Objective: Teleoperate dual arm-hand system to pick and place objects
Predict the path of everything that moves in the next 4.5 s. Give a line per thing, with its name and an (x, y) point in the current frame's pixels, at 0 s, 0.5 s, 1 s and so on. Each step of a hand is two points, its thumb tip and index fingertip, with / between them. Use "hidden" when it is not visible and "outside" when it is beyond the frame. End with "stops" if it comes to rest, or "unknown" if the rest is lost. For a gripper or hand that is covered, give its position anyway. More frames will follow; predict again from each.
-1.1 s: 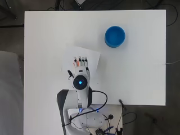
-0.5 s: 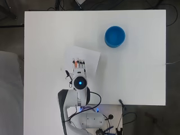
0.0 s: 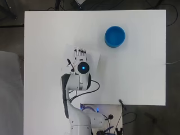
small orange cube: hidden hidden (76, 64) hidden hidden hidden (113, 36) hidden hidden (116, 41)
white five-fingered robot hand: (68, 59)/(75, 47) (70, 61)/(74, 54) (74, 60)/(76, 56) (86, 44)/(88, 40) (98, 29)/(100, 24) (106, 29)/(110, 24) (110, 36)/(114, 30) (99, 37)/(108, 24) (77, 45)/(89, 29) (64, 54)/(75, 36)

